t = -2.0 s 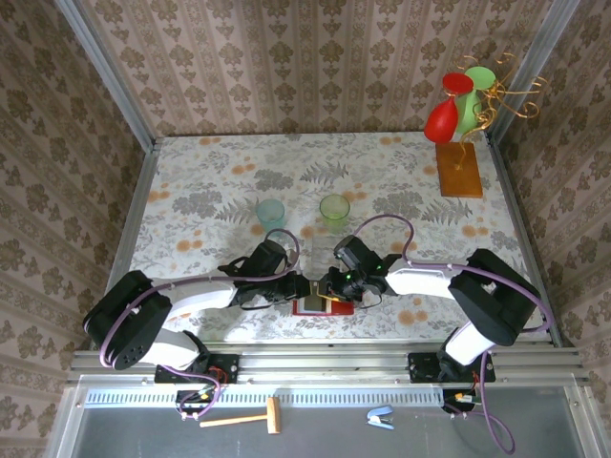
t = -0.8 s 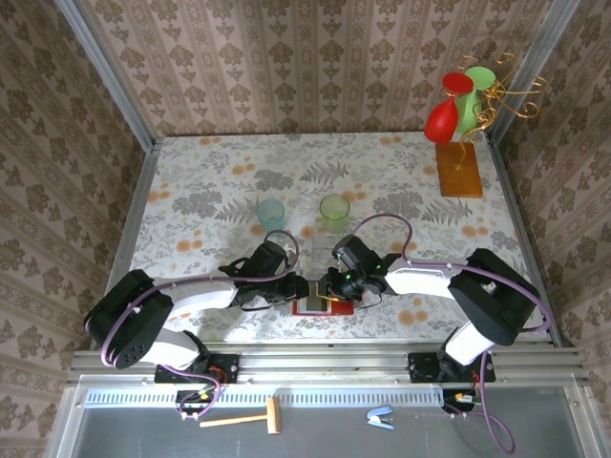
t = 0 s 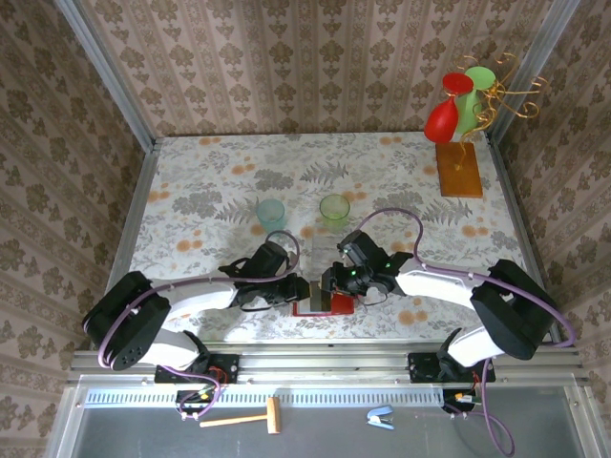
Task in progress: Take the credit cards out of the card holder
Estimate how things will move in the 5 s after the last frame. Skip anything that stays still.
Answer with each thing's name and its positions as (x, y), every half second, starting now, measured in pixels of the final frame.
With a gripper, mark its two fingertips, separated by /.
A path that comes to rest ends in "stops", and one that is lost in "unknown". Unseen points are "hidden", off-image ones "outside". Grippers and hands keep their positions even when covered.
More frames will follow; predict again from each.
black credit card: (320, 296) (321, 296) (321, 296) (321, 296) (321, 296) (321, 296) (328, 295) (336, 292) (338, 280) (332, 263) (327, 253)
robot's left gripper: (308, 295)/(313, 293) (313, 295)/(318, 293) (313, 297)/(316, 296) (313, 297)/(316, 296) (313, 297)/(316, 296) (313, 297)/(317, 296) (313, 298)/(317, 296) (312, 297)/(316, 296) (303, 282)/(309, 279) (284, 269)/(290, 266) (281, 269)/(287, 266)
robot's right gripper: (321, 287)/(326, 288) (325, 290)/(331, 292) (324, 293)/(331, 295) (324, 293)/(330, 295) (324, 295)/(328, 297) (327, 296)/(328, 297) (332, 295)/(333, 295) (343, 292)/(343, 292) (342, 277)/(342, 277) (333, 260)/(333, 260) (327, 248)/(327, 248)

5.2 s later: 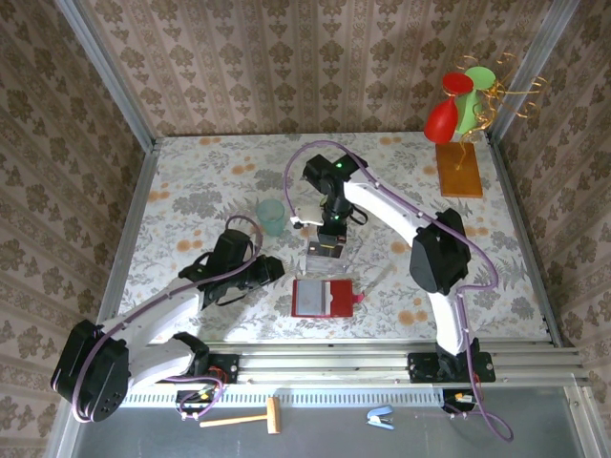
black credit card: (326, 249) (327, 254) (327, 261) stops
robot's left gripper: (281, 271)/(286, 268) (278, 272)/(284, 269) (276, 271)/(281, 268) (275, 271)/(280, 267) (274, 273)/(280, 270) (281, 272)/(287, 268) (290, 271)/(295, 268) (297, 279)/(302, 277) (296, 292)/(298, 291) stops
robot's right gripper: (324, 244)/(324, 244) (326, 249)/(326, 249) (326, 257)/(326, 257) (326, 258)/(326, 256) (328, 254)/(328, 249) (331, 254)/(333, 248) (326, 256)/(330, 255) (327, 274)/(331, 275) (324, 280)/(329, 281) (321, 286)/(325, 287) (313, 289)/(317, 290)

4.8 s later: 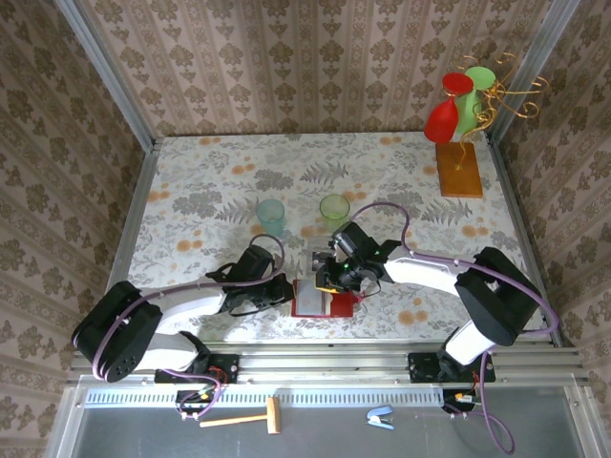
robot's left gripper: (297, 294)/(298, 294) (296, 295)/(297, 295) (296, 296)/(297, 296) (296, 296)/(297, 296) (297, 296)/(297, 296) (298, 291)/(304, 288) (304, 292)/(310, 288) (305, 292)/(313, 288) (308, 293)/(315, 289) (314, 289)/(321, 285) (328, 293)/(338, 287)
robot's right gripper: (315, 287)/(319, 289) (312, 292)/(316, 293) (310, 297)/(316, 299) (314, 299)/(321, 301) (315, 299)/(321, 301) (315, 299)/(320, 300) (315, 299)/(321, 301) (314, 299)/(321, 301) (316, 298)/(323, 299) (330, 285)/(338, 287) (350, 279)/(357, 281)

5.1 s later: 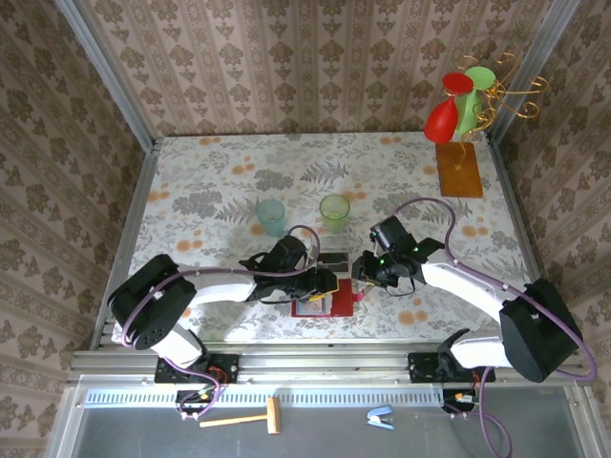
robot's left gripper: (330, 293)/(341, 287) (332, 290)/(346, 283) (338, 291)/(353, 284) (327, 280)/(340, 273) (301, 284)/(312, 278) (305, 286)/(310, 282) (308, 293)/(313, 291) stops
robot's right gripper: (352, 276)/(360, 279) (359, 265)/(364, 268) (349, 258)/(353, 259) (345, 255)/(349, 257) (341, 253)/(345, 255) (333, 285)/(337, 287) (318, 293)/(322, 295) (315, 299)/(319, 301) (318, 301)/(323, 303) (318, 298)/(321, 300) (318, 298)/(320, 299)

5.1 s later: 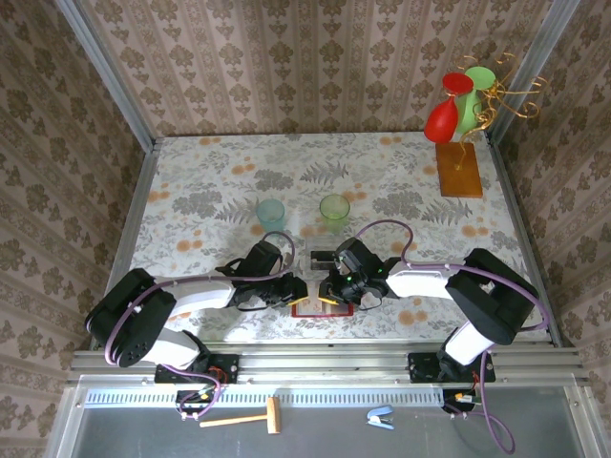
pink credit card: (312, 298) (312, 298) (316, 298) (317, 298) (317, 298) (318, 298) (318, 298) (318, 298) (318, 298) (318, 298) (327, 298)
robot's right gripper: (318, 298)/(320, 299) (316, 298)/(320, 300) (320, 298)/(325, 300) (322, 299)/(328, 301) (322, 295)/(326, 297) (326, 297)/(329, 298) (323, 296)/(326, 297) (323, 297)/(326, 299) (322, 299)/(325, 300) (323, 300)/(325, 300) (334, 299)/(335, 299)

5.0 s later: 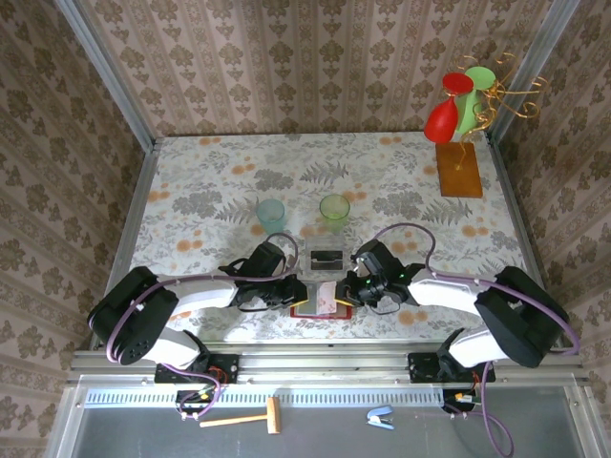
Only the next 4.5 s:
pink credit card: (327, 298) (332, 298) (331, 297) (331, 297) (333, 290) (336, 278) (337, 262) (332, 243) (325, 236) (326, 245)
robot's left gripper: (308, 298)/(311, 297) (309, 298)/(311, 297) (309, 298)/(312, 296) (309, 297)/(312, 296) (308, 297)/(312, 296) (304, 293)/(309, 291) (297, 286)/(303, 284) (288, 278)/(293, 275) (285, 277)/(291, 273) (282, 279)/(288, 274)
robot's right gripper: (333, 299)/(334, 299) (338, 298)/(339, 298) (331, 297)/(334, 297) (333, 297)/(335, 298) (335, 291)/(335, 291) (340, 281)/(340, 281) (341, 266)/(341, 266) (335, 235)/(335, 235) (325, 231)/(325, 231) (326, 240)/(326, 240)

